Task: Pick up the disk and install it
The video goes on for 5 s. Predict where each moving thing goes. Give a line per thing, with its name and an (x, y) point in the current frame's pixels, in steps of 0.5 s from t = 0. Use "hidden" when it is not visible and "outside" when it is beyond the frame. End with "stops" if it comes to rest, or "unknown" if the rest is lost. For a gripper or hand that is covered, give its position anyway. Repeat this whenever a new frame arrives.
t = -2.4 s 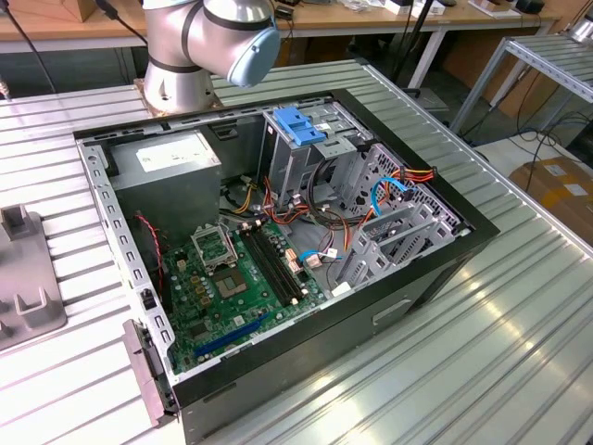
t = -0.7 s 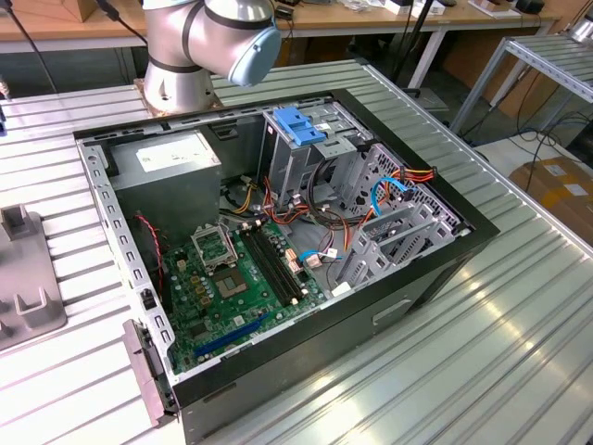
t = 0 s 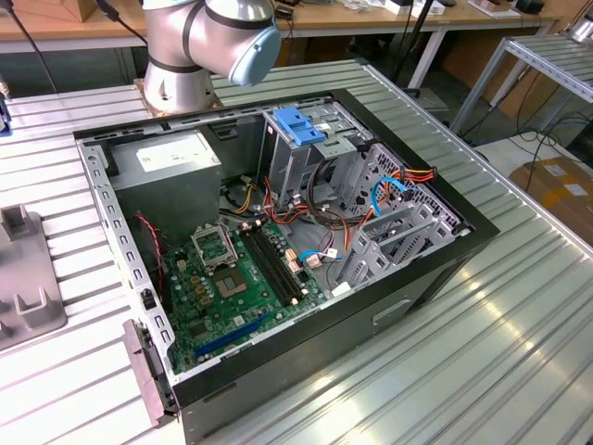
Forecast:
hard disk in blue caddy: (4, 118) (5, 114) (6, 109) (7, 105) (8, 101) (10, 96) (12, 91) (14, 86) (16, 82) (17, 78) (19, 73)

